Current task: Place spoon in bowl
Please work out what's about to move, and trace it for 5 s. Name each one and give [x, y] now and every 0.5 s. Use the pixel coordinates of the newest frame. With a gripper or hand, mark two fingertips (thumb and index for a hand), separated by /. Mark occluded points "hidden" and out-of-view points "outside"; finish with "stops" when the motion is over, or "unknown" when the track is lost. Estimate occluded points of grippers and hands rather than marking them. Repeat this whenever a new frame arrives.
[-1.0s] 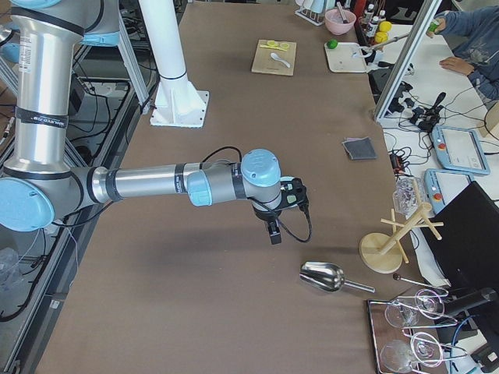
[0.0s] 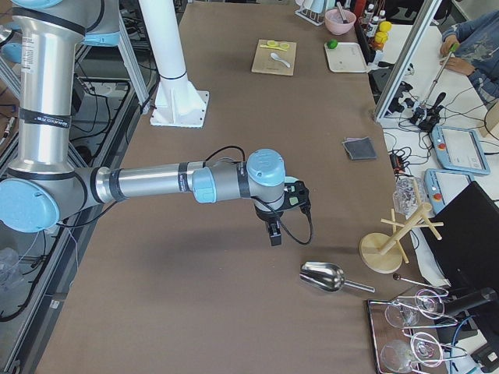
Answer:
pale green bowl: [288, 193] [288, 193] [288, 193] [288, 193] [288, 193] [288, 193] [288, 193] [286, 179] [280, 145] [271, 125] [262, 109]
left gripper (near arm): [277, 245]/[275, 241] [277, 244]/[275, 239] [277, 242]/[276, 237] [281, 234]/[280, 228] [284, 226]/[284, 220] [288, 218]/[288, 212] [290, 213]/[289, 207] [287, 194]/[287, 189] [279, 158]/[279, 153] [269, 136]/[269, 133] [260, 120]/[260, 116]
right gripper (far arm): outside outside outside outside outside [278, 42]/[278, 39] [278, 50]/[278, 47] [278, 57]/[279, 54] [280, 62]/[281, 59] [281, 66]/[282, 63] [281, 69]/[282, 66]
hand (upper, holding the green-handled reacher) on the left: [451, 46]/[442, 53] [454, 44]/[447, 49] [456, 42]/[451, 45] [456, 44]/[450, 47] [456, 46]/[450, 50] stops

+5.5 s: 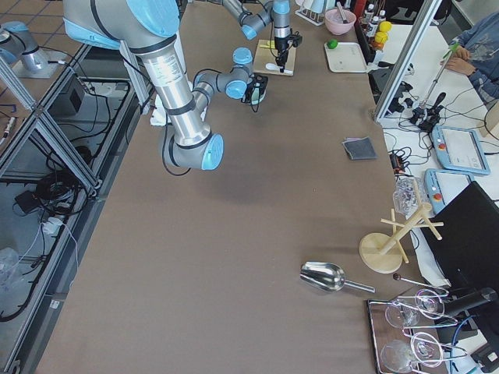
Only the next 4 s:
white plastic spoon: [276, 69] [275, 78] hidden hidden hidden hidden [263, 97] stops
left gripper (near arm): [251, 104]/[251, 100] [254, 106]/[254, 100] [258, 112]/[258, 107] [262, 119]/[262, 115] [267, 129]/[267, 125] [272, 155]/[272, 151] [276, 175]/[275, 171] [278, 193]/[277, 189] [281, 219]/[280, 215]
right gripper (far arm): [281, 72]/[282, 69] [276, 80]/[277, 76] [276, 77]/[277, 74] [277, 74]/[278, 71] [279, 66]/[280, 63] [282, 37]/[282, 34] [284, 15]/[285, 12] [282, 14]/[283, 11] [280, 12]/[280, 10]

